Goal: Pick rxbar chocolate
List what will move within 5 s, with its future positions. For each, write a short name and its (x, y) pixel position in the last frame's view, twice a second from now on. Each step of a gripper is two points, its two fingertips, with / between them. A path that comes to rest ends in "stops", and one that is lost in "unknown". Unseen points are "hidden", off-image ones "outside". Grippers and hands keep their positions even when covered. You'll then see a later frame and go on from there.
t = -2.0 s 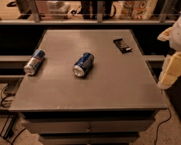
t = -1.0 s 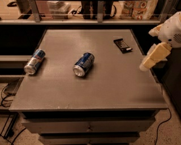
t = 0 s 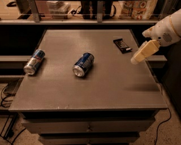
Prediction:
robot gripper: (133, 62)/(135, 55) (124, 57)/(126, 52) (117, 54)/(120, 48) (114, 52)/(118, 47) (113, 52)/(117, 46) (114, 51)/(118, 46) (118, 49)/(120, 45) (120, 48)/(121, 45) stops

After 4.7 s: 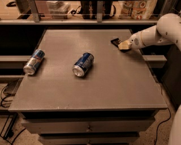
black rxbar chocolate bar: (121, 45) (121, 45) (121, 45) (121, 45) (121, 45) (120, 45) (116, 44) (113, 45) (112, 46) (112, 47) (112, 48)
robot gripper: (119, 47)/(120, 44) (119, 47)/(120, 44) (119, 47)/(120, 44) (119, 47)/(120, 44) (119, 47)/(120, 44) (118, 47)/(119, 44) (115, 46)/(117, 44) (112, 46)/(113, 43) (113, 46)/(114, 43) (114, 45)/(115, 43) (112, 46)/(113, 43)

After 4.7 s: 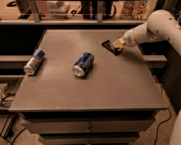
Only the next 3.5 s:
black rxbar chocolate bar: (112, 48) (112, 48) (112, 48) (112, 48) (112, 48) (112, 48) (112, 48) (110, 44)
robot gripper: (114, 45)/(115, 43) (111, 46)/(112, 43) (109, 48)/(111, 44) (107, 49)/(110, 44) (106, 51)/(110, 45) (107, 51)/(110, 46) (109, 50)/(111, 46) (109, 46)/(110, 43)

